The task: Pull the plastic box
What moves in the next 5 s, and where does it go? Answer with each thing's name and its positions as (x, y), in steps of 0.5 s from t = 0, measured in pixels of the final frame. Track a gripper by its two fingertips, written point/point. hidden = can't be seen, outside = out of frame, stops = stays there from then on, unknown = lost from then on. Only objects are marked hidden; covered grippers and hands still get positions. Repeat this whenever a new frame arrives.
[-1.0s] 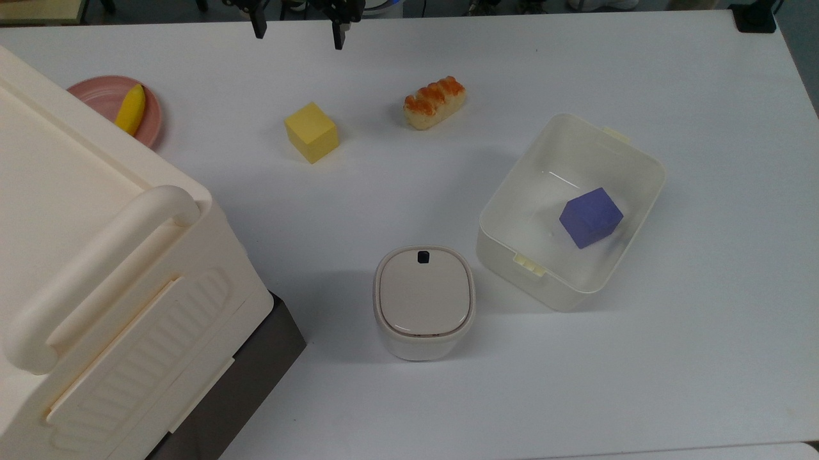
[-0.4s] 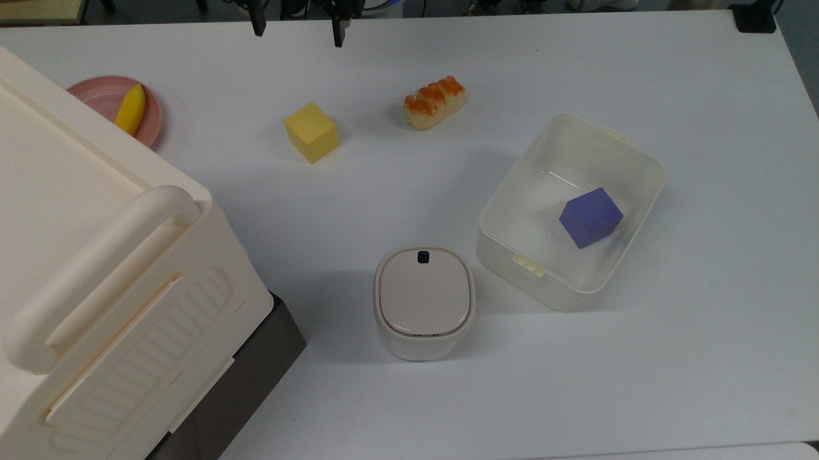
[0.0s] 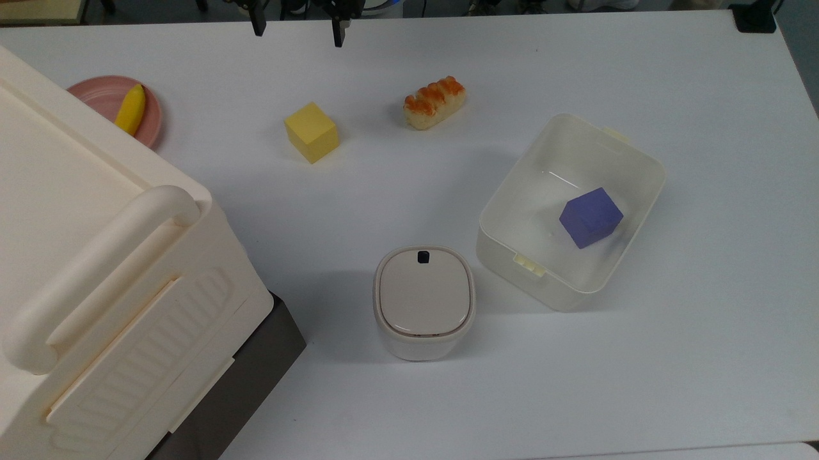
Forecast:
translucent plastic box: (569, 212) (569, 212) (569, 212) (569, 212) (569, 212) (569, 212) (569, 212) (569, 212) (568, 211) (565, 207) (556, 198)
purple cube: (591, 217) (591, 217) (591, 217) (591, 217) (591, 217) (591, 217) (591, 217) (591, 217) (590, 215) (587, 211) (576, 201)
gripper: (265, 33)/(337, 42) (266, 33)/(337, 42) (268, 33)/(339, 42) (269, 34)/(341, 43) (288, 45)/(362, 40) (384, 120)/(441, 91) (498, 160)/(538, 123) (516, 192)/(551, 154) (519, 196)/(548, 158) (510, 194)/(533, 155) (499, 187)/(521, 148)

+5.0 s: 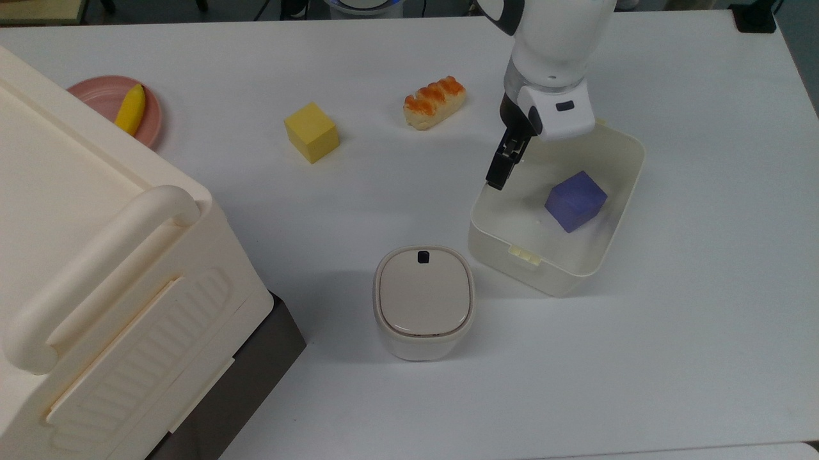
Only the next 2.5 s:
translucent plastic box: (555, 198) (510, 188) (480, 181) stops
purple cube: (576, 201) (533, 192) (506, 184) stops
gripper: (498, 187)/(520, 147) (454, 181)/(476, 142) (420, 169)/(443, 129) (426, 161)/(466, 130) (381, 102)/(450, 98) (268, 47)/(332, 69)

